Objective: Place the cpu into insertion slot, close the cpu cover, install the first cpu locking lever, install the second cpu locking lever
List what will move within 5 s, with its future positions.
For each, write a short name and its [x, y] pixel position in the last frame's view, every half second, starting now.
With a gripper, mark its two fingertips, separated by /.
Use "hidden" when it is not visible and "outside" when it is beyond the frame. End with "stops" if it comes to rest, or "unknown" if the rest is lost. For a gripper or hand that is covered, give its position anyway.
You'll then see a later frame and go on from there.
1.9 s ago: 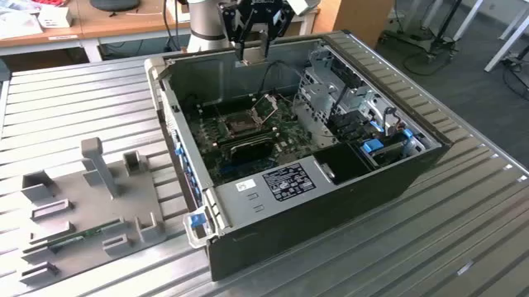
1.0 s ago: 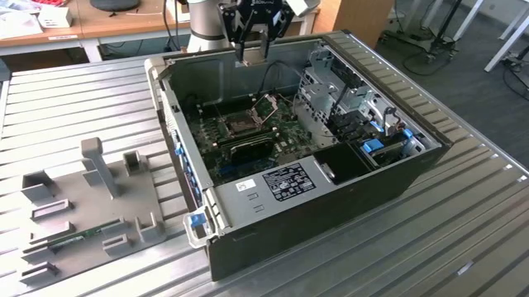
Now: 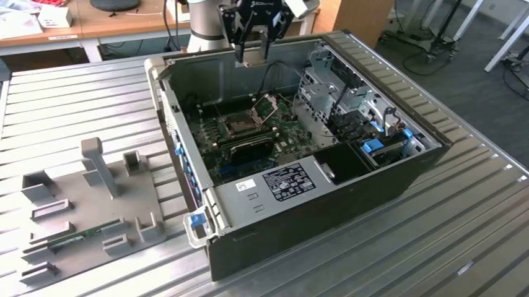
square silver CPU: [253, 58] [252, 60] [252, 62] [252, 63] [251, 64] [251, 64] [251, 65] [251, 66] stops

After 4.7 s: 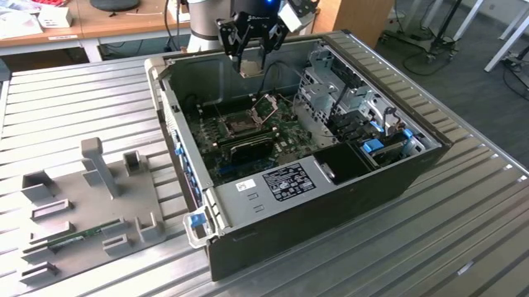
square silver CPU: [250, 69] [250, 71] [250, 73] [249, 75] [248, 77] [247, 81] stops
gripper: [258, 68]/[238, 71] [258, 68]/[238, 72] [258, 69]/[238, 72] [257, 72]/[237, 76] [256, 76]/[236, 79] [255, 79]/[236, 82] stops

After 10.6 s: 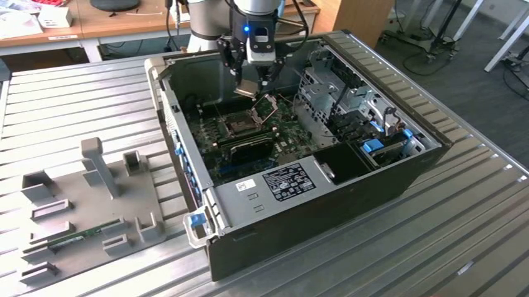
gripper: [260, 91]/[241, 85] [260, 91]/[241, 85] [260, 92]/[241, 86] [260, 94]/[242, 87] [260, 96]/[243, 87] [260, 97]/[244, 88] [260, 99]/[245, 89] stops

